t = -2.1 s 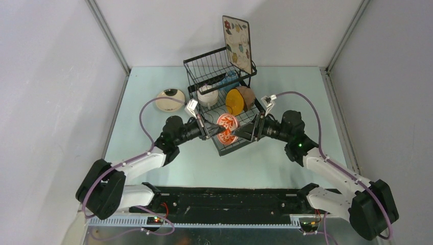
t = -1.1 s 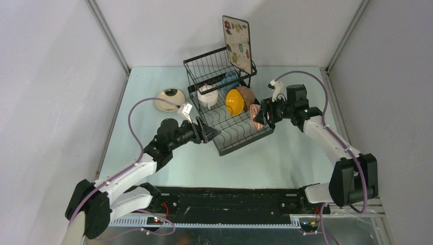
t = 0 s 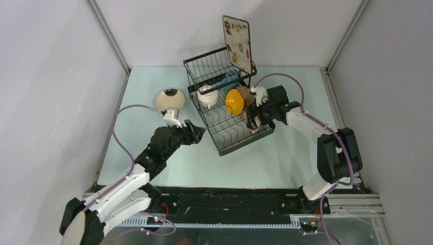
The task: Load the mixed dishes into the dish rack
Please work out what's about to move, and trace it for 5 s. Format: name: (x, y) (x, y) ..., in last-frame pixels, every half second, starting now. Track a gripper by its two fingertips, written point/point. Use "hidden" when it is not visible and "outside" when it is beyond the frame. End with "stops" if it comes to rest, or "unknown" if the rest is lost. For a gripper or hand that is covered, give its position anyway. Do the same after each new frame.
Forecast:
cream plate with dark patch: (170, 100) (170, 100) (170, 100) (170, 100) (170, 100) (170, 100) (169, 102) (167, 105) (171, 102) (177, 95) (196, 98)
cream plate with dark patch: (170, 102) (170, 102) (170, 102) (170, 102) (170, 102) (170, 102) (169, 105) (167, 110) stops
robot's left gripper: (193, 128)/(204, 128) (189, 129)/(201, 128) (164, 133)/(176, 122) (160, 118)/(165, 104) (164, 118)/(167, 109) (166, 113)/(167, 110) (160, 111)/(160, 111) (156, 116)/(156, 116) (157, 114)/(157, 114) (164, 106)/(164, 106) (191, 109)/(191, 109)
robot's right gripper: (248, 126)/(261, 118) (251, 121)/(266, 114) (262, 121)/(281, 117) (260, 123)/(278, 120) (260, 124)/(278, 121) (260, 124)/(278, 122) (259, 124)/(277, 122) (258, 125)/(276, 122) (238, 130)/(250, 123) (233, 120)/(245, 113) (243, 113)/(254, 104)

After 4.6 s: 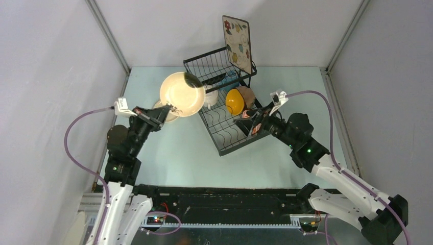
cream plate with dark patch: (183, 94) (200, 99) (211, 102) (214, 92) (223, 65) (226, 57) (227, 55) (229, 55) stops
robot's left gripper: (169, 105)/(169, 105) (193, 110)/(193, 110) (194, 107)/(194, 107) (196, 108)/(196, 108) (178, 109)/(188, 107) (166, 118)/(178, 113) (172, 126)/(183, 120) stops
robot's right gripper: (234, 119)/(246, 112) (243, 111)/(254, 103) (232, 108)/(241, 104) (228, 105)/(228, 105) (237, 74)/(237, 74) (242, 51)/(242, 51) (232, 54)/(232, 54) (237, 58)/(237, 58) (238, 57)/(238, 57) (237, 52)/(237, 52) (240, 59)/(240, 59)

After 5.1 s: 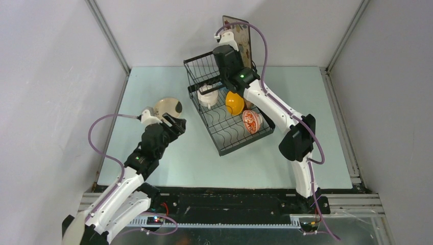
cream plate with dark patch: (167, 110) (167, 110) (167, 110) (167, 110) (167, 110) (167, 110) (167, 110) (169, 110) (169, 102) (169, 100) (192, 100)
robot's left gripper: (174, 127)/(184, 120) (173, 127)/(183, 120) (172, 127)/(183, 119) (171, 127)/(181, 120) (165, 133)/(173, 119) (165, 132)/(168, 118) (166, 122)/(166, 116) (163, 119)/(163, 119) (161, 116)/(161, 116) (167, 116)/(167, 116) (183, 113)/(183, 113)
robot's right gripper: (240, 59)/(240, 59) (241, 59)/(241, 59) (241, 57)/(241, 57) (234, 60)/(246, 58) (214, 67)/(234, 60) (219, 90)/(236, 82) (236, 103)/(252, 95) (244, 104)/(259, 98) (229, 114)/(242, 111) (212, 106)/(224, 104) (213, 96)/(223, 95)

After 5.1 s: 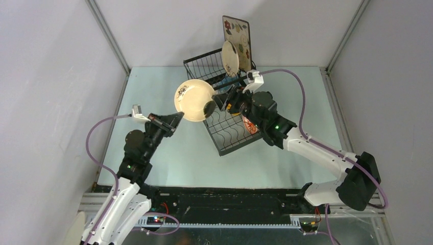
cream plate with dark patch: (196, 100) (202, 95) (212, 71) (218, 54) (219, 58) (220, 61) stops
robot's left gripper: (183, 113)/(183, 113) (187, 112)/(187, 111) (178, 116)/(186, 112) (176, 118)/(187, 115) (176, 118)/(187, 115) (175, 118)/(187, 115) (176, 120)/(188, 117) (173, 120)/(187, 117) (158, 122)/(174, 117) (134, 125)/(152, 116) (133, 126)/(150, 117)
robot's right gripper: (213, 96)/(223, 96) (216, 96)/(216, 96) (238, 56)/(238, 56) (228, 53)/(228, 53) (222, 52)/(222, 52) (225, 58)/(225, 58) (218, 62)/(231, 56) (214, 64)/(232, 56) (277, 89)/(299, 89) (297, 115)/(316, 119) (289, 118)/(308, 120)

